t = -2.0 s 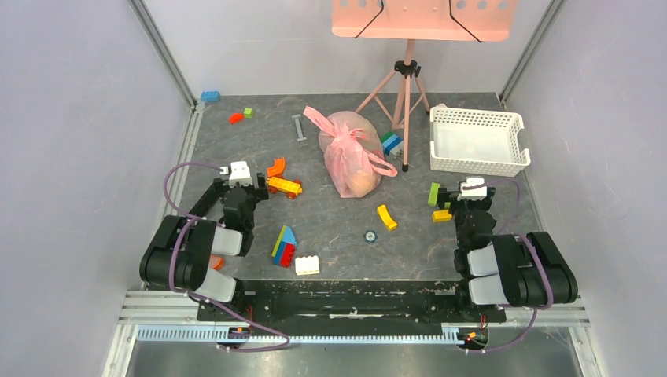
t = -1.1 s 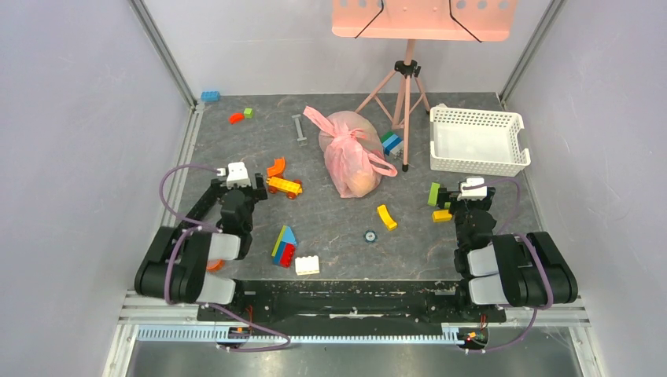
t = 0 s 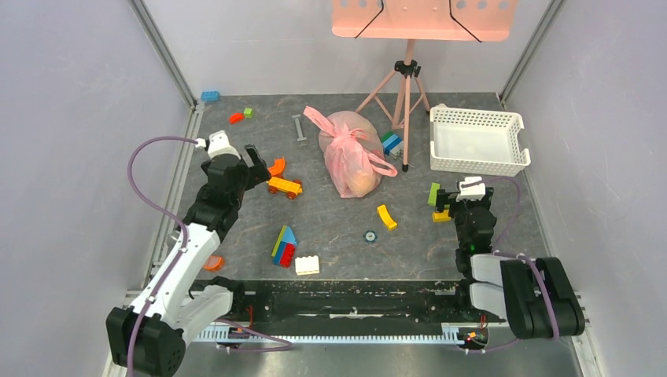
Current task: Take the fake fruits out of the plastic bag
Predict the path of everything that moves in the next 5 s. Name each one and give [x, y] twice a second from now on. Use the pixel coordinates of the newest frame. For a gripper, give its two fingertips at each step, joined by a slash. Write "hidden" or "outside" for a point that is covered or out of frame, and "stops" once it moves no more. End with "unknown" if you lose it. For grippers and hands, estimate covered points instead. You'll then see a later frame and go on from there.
pink plastic bag with fake fruits: [351, 153] [351, 153] [351, 153] [351, 153] [351, 153] [351, 154] [348, 164] [354, 189] [348, 208] [343, 222] [343, 223]
robot's left gripper: [236, 173]/[263, 162] [268, 155]/[296, 149] [313, 147]/[340, 142] [332, 145]/[356, 140] [339, 150]/[354, 146] [348, 149]/[348, 149] [354, 141]/[354, 141] [352, 172]/[352, 172] [342, 207]/[342, 207] stops
robot's right gripper: [440, 189]/[471, 186] [450, 166]/[480, 174] [434, 178]/[463, 183] [433, 181]/[461, 186] [433, 182]/[462, 186] [434, 184]/[462, 189] [436, 184]/[465, 189] [433, 182]/[463, 184] [400, 201]/[418, 186] [379, 197]/[391, 165] [370, 215]/[369, 184]

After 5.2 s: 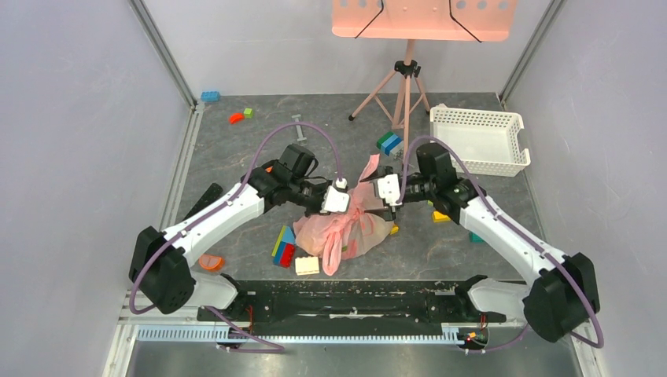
pink plastic bag with fake fruits: [343, 224] [343, 224] [343, 224] [344, 224] [347, 219] [351, 209] stops
robot's left gripper: [343, 213]/[343, 213] [342, 213]/[342, 213] [341, 212]/[341, 212] [342, 210]/[342, 210] [342, 200]/[342, 200] [338, 184]/[338, 184] [333, 183]/[333, 183] [320, 182]/[320, 182] stops
robot's right gripper: [364, 211]/[360, 183] [363, 211]/[356, 189] [361, 209]/[356, 195] [360, 202]/[360, 202] [365, 197]/[365, 197] [373, 182]/[373, 182] [392, 175]/[392, 175] [402, 178]/[402, 178] [408, 186]/[408, 186] [395, 191]/[414, 183] [375, 187]/[388, 158]

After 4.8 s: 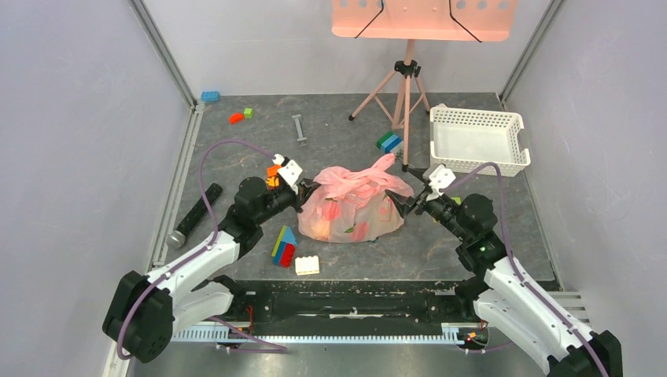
robot's left gripper: [320, 182]/[320, 182] [322, 184]/[322, 184] [322, 184]/[322, 184] [322, 184]/[322, 184] [322, 184]/[322, 184] [319, 181]/[319, 181] [317, 179]/[317, 179] [316, 178]/[316, 178] [315, 177]/[315, 177] [312, 170]/[323, 182] [321, 154]/[335, 184]
robot's right gripper: [385, 190]/[405, 169] [369, 185]/[374, 155] [369, 187]/[367, 164] [370, 184]/[368, 172] [368, 177]/[368, 177] [375, 175]/[375, 175] [384, 175]/[384, 175] [399, 177]/[399, 177] [415, 184]/[415, 184] stops

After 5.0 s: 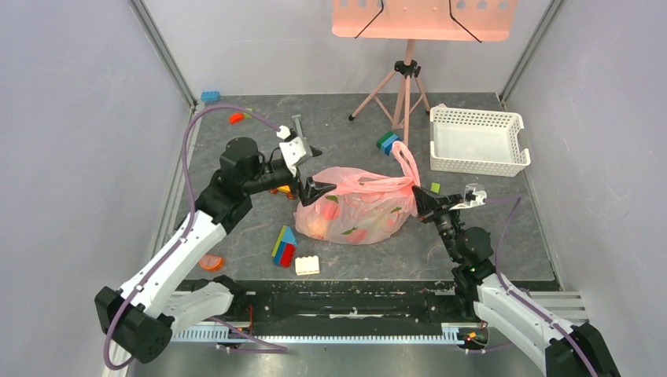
robot's left gripper: [323, 154]/[336, 184] [353, 173]/[356, 206] [381, 180]/[381, 210] [392, 175]/[393, 200] [396, 175]/[397, 189] [392, 180]/[392, 180] [373, 163]/[373, 163] [342, 181]/[342, 181] [339, 179]/[339, 179] stops
robot's right gripper: [414, 186]/[414, 186] [414, 186]/[414, 186] [413, 187]/[413, 187] [412, 188]/[412, 188] [412, 188]/[412, 188] [413, 188]/[413, 188] [416, 186]/[416, 186] [415, 186]/[416, 186] [394, 184]/[417, 164] [381, 175]/[400, 145] [383, 160]/[390, 150]

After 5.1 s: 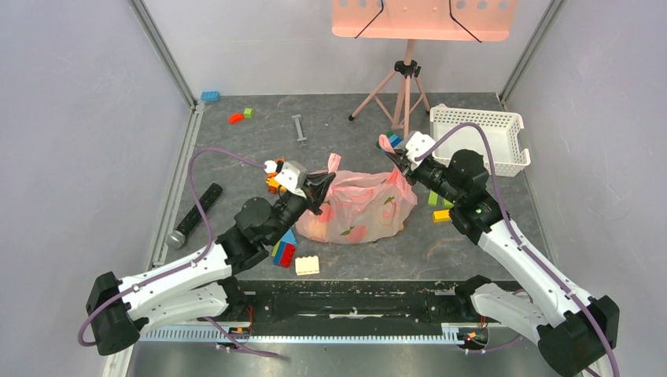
pink plastic bag with fake fruits: [355, 205] [353, 176] [352, 191] [347, 196] [342, 200] [342, 198] [341, 193] [353, 189] [344, 157] [329, 151] [328, 177]
robot's left gripper: [334, 172]/[334, 172] [321, 104]/[321, 104] [314, 148]/[314, 148] [307, 164]/[307, 164] [313, 176]/[313, 176] [314, 176]/[314, 176] [317, 165]/[317, 165] [320, 122]/[320, 122] [333, 94]/[333, 94] [323, 150]/[323, 150] [305, 184]/[305, 184]
robot's right gripper: [385, 152]/[386, 151] [391, 110]/[392, 109] [390, 155]/[390, 155] [388, 185]/[404, 164] [382, 170]/[405, 140] [369, 176]/[386, 146] [373, 155]/[373, 155] [386, 107]/[386, 107] [364, 80]/[364, 80] [381, 150]/[381, 150] [384, 190]/[393, 178]

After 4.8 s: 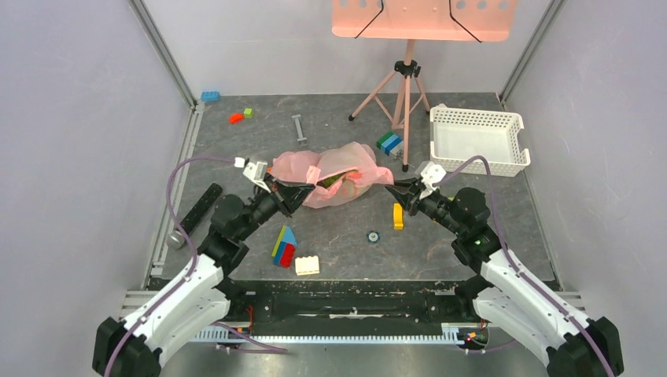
pink plastic bag with fake fruits: [329, 175] [327, 180] [324, 185] [324, 185] [323, 185] [322, 188] stops
robot's left gripper: [313, 184]/[313, 184] [301, 189]/[301, 189] [299, 196]/[299, 196] [297, 196]/[297, 196] [293, 197]/[293, 197] [291, 198]/[291, 198] [291, 202]/[291, 202] [291, 204]/[293, 205] [266, 186]/[279, 193] [307, 185]/[307, 185] [368, 224]/[368, 224]
robot's right gripper: [384, 185]/[387, 182] [385, 187]/[397, 168] [376, 154]/[381, 146] [315, 192]/[317, 189] [319, 190]/[320, 189] [325, 188]/[326, 187] [341, 207]/[343, 206] [344, 218]/[347, 216] [341, 214]/[344, 213] [341, 209]/[341, 209] [340, 209]/[340, 209]

